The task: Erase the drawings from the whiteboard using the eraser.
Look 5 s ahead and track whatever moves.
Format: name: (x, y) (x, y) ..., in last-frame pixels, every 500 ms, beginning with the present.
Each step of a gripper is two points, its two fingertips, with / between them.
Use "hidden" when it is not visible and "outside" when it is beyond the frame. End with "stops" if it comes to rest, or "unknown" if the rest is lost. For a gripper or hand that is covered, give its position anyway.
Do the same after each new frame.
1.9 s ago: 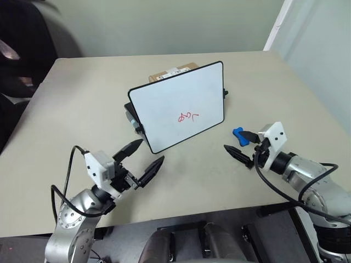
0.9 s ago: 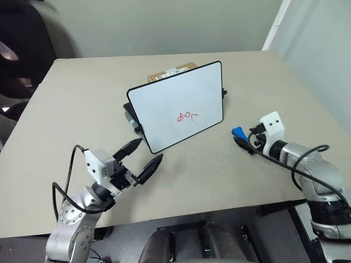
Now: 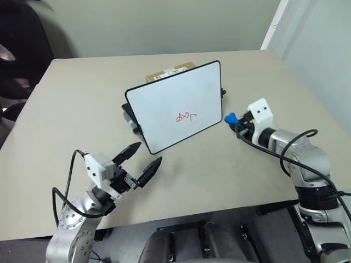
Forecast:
blue bone-shaped eraser: (234, 122) (194, 112) (196, 122) (195, 108) (194, 103) (193, 99) (192, 95) (195, 98) (200, 103) (201, 103) (203, 99)
right gripper: (228, 124)/(239, 119) (190, 116)/(200, 110) (192, 125)/(200, 118) (191, 113)/(198, 105) (190, 107)/(197, 99) (189, 104)/(196, 96) (189, 100)/(196, 92) (191, 103)/(199, 95) (196, 108)/(203, 99) (197, 108)/(205, 99) (199, 104)/(206, 96)

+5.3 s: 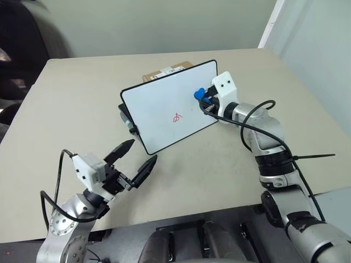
blue bone-shaped eraser: (203, 97) (203, 103) (203, 110) (202, 116) (199, 127) (192, 108) (179, 115) (181, 120) (175, 102) (183, 102) (191, 102)
right gripper: (200, 102)/(207, 94) (199, 108)/(206, 99) (199, 115)/(206, 106) (197, 120)/(204, 111) (195, 131)/(201, 121) (188, 113)/(196, 104) (176, 120)/(183, 111) (177, 125)/(183, 115) (172, 107)/(179, 99) (180, 107)/(187, 98) (188, 107)/(194, 98)

